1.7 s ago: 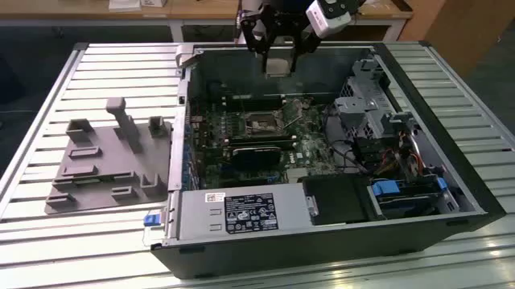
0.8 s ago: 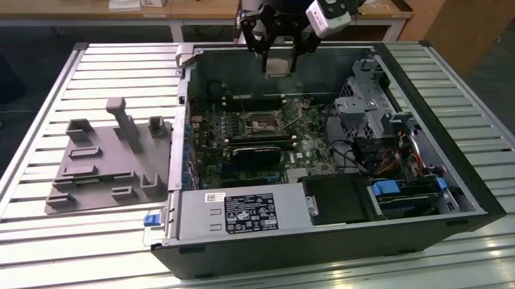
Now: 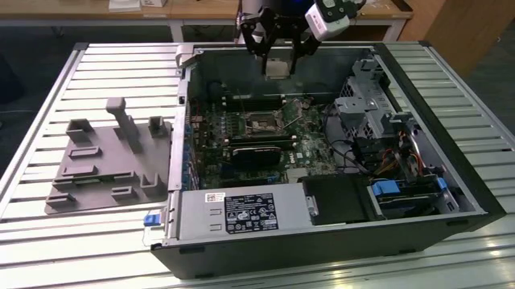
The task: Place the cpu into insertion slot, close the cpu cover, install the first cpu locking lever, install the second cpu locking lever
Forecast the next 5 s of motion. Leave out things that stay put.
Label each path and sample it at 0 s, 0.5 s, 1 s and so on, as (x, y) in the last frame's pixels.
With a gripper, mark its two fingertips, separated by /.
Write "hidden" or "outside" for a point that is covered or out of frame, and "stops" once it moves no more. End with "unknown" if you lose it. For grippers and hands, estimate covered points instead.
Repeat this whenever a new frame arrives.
silver square CPU: (278, 70) (277, 74) (277, 78) (276, 82) (275, 85) (274, 87) (274, 89) (274, 90) (274, 92) stops
gripper: (288, 77)/(265, 77) (287, 81)/(264, 81) (286, 85)/(264, 85) (286, 88)/(263, 88) (284, 92)/(263, 92) (284, 94)/(262, 93) (284, 95)/(262, 94) (284, 97)/(263, 94) (285, 99)/(263, 95) (285, 101)/(264, 96) (285, 103)/(265, 97)

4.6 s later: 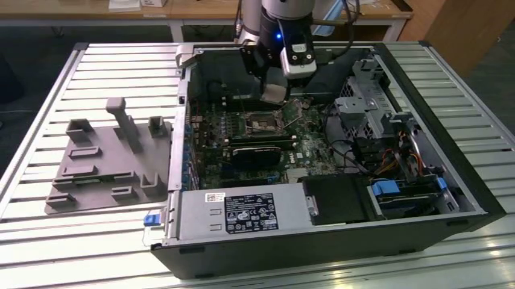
silver square CPU: (274, 95) (274, 96) (274, 97) (274, 99) (274, 100) (274, 101) (275, 103) (276, 104) stops
gripper: (285, 102)/(264, 96) (285, 104)/(265, 97) (285, 106)/(266, 98) (285, 108)/(267, 99) (285, 110)/(268, 100) (285, 112)/(269, 101) (285, 114)/(270, 102) (284, 116)/(271, 103) (284, 118)/(273, 104) stops

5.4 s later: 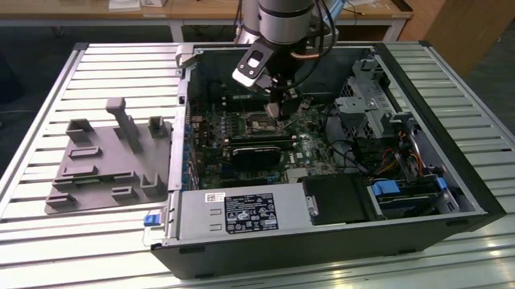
silver square CPU: (276, 109) (275, 111) (274, 112) (271, 114) (269, 116) (268, 117) (267, 118) stops
gripper: (282, 123)/(275, 108) (281, 124)/(276, 109) (278, 125)/(274, 110) (275, 126)/(271, 111) (272, 128)/(268, 113) (270, 130)/(267, 115) stops

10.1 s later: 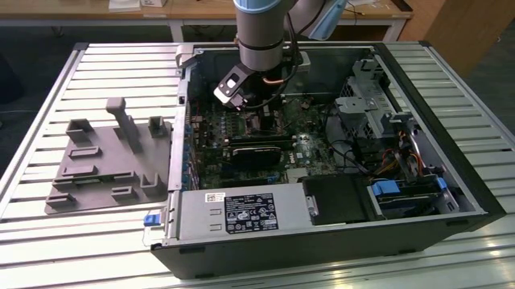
gripper: (264, 134)/(262, 120) (264, 135)/(262, 119) (264, 135)/(262, 119) (265, 134)/(262, 117) (265, 131)/(262, 115) (265, 129)/(262, 113) (265, 129)/(262, 112) (265, 129)/(262, 112) (265, 126)/(263, 116) (264, 123)/(264, 120) (264, 121)/(264, 121)

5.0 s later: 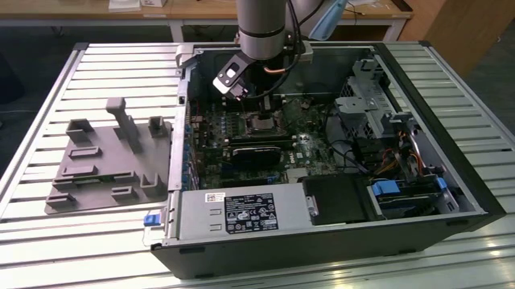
gripper: (264, 121)/(264, 121) (264, 121)/(264, 121) (263, 121)/(263, 121) (263, 121)/(263, 121) (264, 121)/(264, 121) (264, 121)/(264, 121) (264, 118)/(264, 118) (265, 114)/(265, 114) (265, 111)/(265, 111) (266, 107)/(266, 107) (266, 106)/(266, 106)

